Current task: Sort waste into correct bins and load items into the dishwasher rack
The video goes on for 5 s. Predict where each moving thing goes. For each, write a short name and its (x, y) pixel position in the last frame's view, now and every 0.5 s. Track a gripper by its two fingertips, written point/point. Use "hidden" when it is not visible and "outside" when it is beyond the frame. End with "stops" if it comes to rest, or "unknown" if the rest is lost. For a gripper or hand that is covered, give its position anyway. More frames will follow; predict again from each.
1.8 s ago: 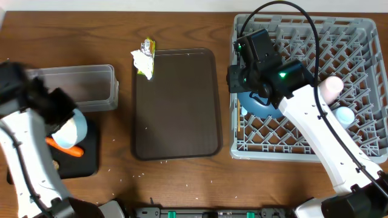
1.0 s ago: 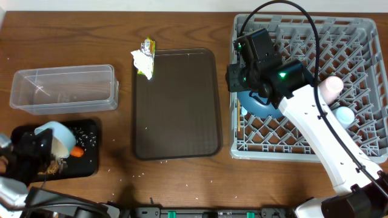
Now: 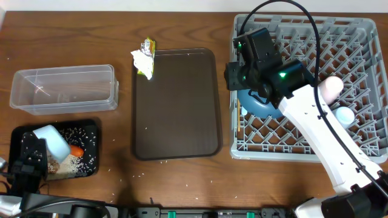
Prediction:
light blue small bowl: (52, 143) (61, 142) (67, 144) (71, 148) (75, 153) (75, 153) (69, 161) (69, 161) (69, 161) (69, 161) (69, 157)
orange carrot: (64, 147) (64, 147) (62, 149) (58, 154) (53, 159) (51, 158) (52, 158) hidden hidden hidden hidden
brown mushroom: (48, 168) hidden hidden hidden hidden hidden hidden hidden hidden (32, 173) hidden
robot's left gripper: (43, 140)/(43, 140) (62, 132)/(62, 132) (70, 131)/(70, 131) (77, 143)/(79, 137) (77, 147)/(79, 140) (71, 159)/(74, 151) (50, 163)/(53, 155) (82, 144)/(87, 137) (82, 147)/(90, 140) (77, 150)/(85, 143) (86, 151)/(87, 150)

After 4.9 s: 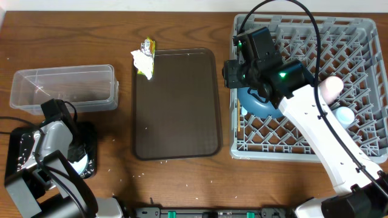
light blue small bowl: (69, 159) (67, 149) (61, 134) (52, 131) (48, 136) (52, 136) (55, 132) (57, 132) (65, 127) (83, 112) (119, 86)
white rice: (68, 162) (65, 157) (62, 150) (59, 156) (60, 162) stops
robot's left gripper: (85, 152)/(88, 149) (81, 141)/(82, 140) (69, 115)/(70, 115) (57, 114)/(57, 114) (53, 132)/(53, 132) (56, 130)/(56, 130) (66, 125)/(67, 125) (66, 125)/(66, 125) (72, 122)/(73, 122) (87, 104)/(88, 104) (142, 109)/(143, 109)
robot's right gripper: (223, 71)/(241, 70) (223, 72)/(241, 70) (224, 72)/(241, 70) (224, 72)/(241, 70) (224, 72)/(241, 71) (224, 72)/(241, 71) (224, 72)/(241, 71) (223, 72)/(241, 70) (223, 72)/(241, 70) (225, 67)/(243, 66) (240, 62)/(259, 62)

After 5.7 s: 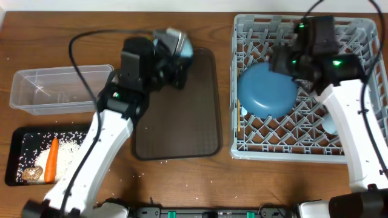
light blue small bowl: (176, 48) (218, 23) (245, 35) (252, 40) (258, 45) (254, 42) (253, 45) (256, 48) (258, 43) (259, 42) (260, 40)
robot's left gripper: (193, 55)/(194, 55) (226, 23)/(227, 23) (252, 31)/(252, 31) (261, 43)/(261, 43) (269, 47)/(269, 47) (262, 39)/(262, 39) (261, 47)/(261, 47) (265, 54)/(266, 54) (267, 42)/(267, 42) (263, 45)/(263, 45) (270, 44)/(270, 44)
robot's right gripper: (272, 58)/(291, 63) (297, 58)/(315, 66) (296, 61)/(314, 69) (296, 62)/(314, 70) (296, 65)/(314, 73) (296, 66)/(313, 75) (292, 67)/(310, 75) (292, 67)/(310, 75) (292, 68)/(310, 76) (291, 73)/(310, 81) (291, 75)/(310, 83)

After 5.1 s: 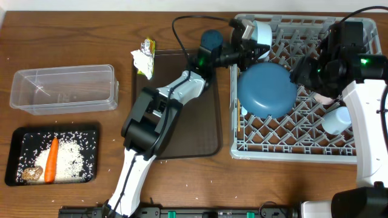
light blue small bowl: (261, 39) (264, 41) (267, 43) (265, 41) (263, 39) (268, 41) (268, 42) (263, 44) (258, 46) (253, 48) (249, 47)
robot's left gripper: (270, 45)/(270, 46) (274, 47)/(274, 47) (278, 49)/(278, 49) (267, 43)/(268, 44) (272, 43)/(272, 44) (273, 47)/(274, 48) (276, 48)/(276, 48) (273, 49)/(273, 50) (260, 39)/(271, 51) (240, 50)/(252, 48) (161, 57)/(188, 55)
robot's right gripper: (291, 75)/(310, 84) (291, 78)/(310, 86) (291, 81)/(310, 88) (292, 81)/(310, 89) (292, 81)/(310, 89) (292, 82)/(310, 90) (292, 83)/(310, 90) (292, 84)/(310, 91) (292, 84)/(311, 91) (293, 81)/(311, 88) (292, 79)/(312, 87)

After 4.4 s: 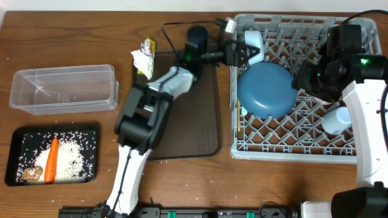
crumpled white napkin: (142, 63) (142, 63) (142, 63) (142, 63) (140, 67) (99, 75) (89, 81) (90, 86) stops
yellow foil wrapper: (146, 58) (146, 58) (146, 58) (146, 58) (147, 59) (146, 60) hidden hidden hidden (132, 64) (99, 84)
robot's left gripper: (248, 46)/(258, 49) (177, 63)/(201, 58) (125, 60)/(153, 60) (134, 68)/(152, 68) (145, 71)/(145, 71) (100, 76)/(101, 76) (88, 72)/(109, 64) (139, 59)/(158, 58) (150, 60)/(151, 60) (140, 60)/(140, 60) (86, 70)/(87, 69)

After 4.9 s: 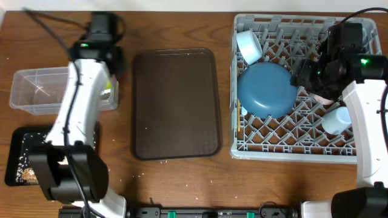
yellow foil wrapper: (105, 83) (77, 89) (68, 94) hidden hidden hidden hidden hidden hidden hidden hidden
robot's left gripper: (101, 66)/(101, 66) (62, 82)/(87, 71) (63, 63)/(64, 62) (86, 75)/(118, 72) (76, 86)/(120, 85) (75, 87)/(120, 86) (76, 87)/(120, 86) (76, 87)/(120, 86) (76, 87)/(120, 86) (76, 87)/(120, 86) (65, 90)/(111, 89)
robot's right gripper: (291, 79)/(312, 87) (291, 79)/(312, 87) (291, 82)/(311, 90) (283, 68)/(305, 70) (283, 69)/(315, 69) (284, 87)/(319, 80) (285, 104)/(324, 88) (269, 133)/(300, 122) (272, 129)/(305, 119) stops

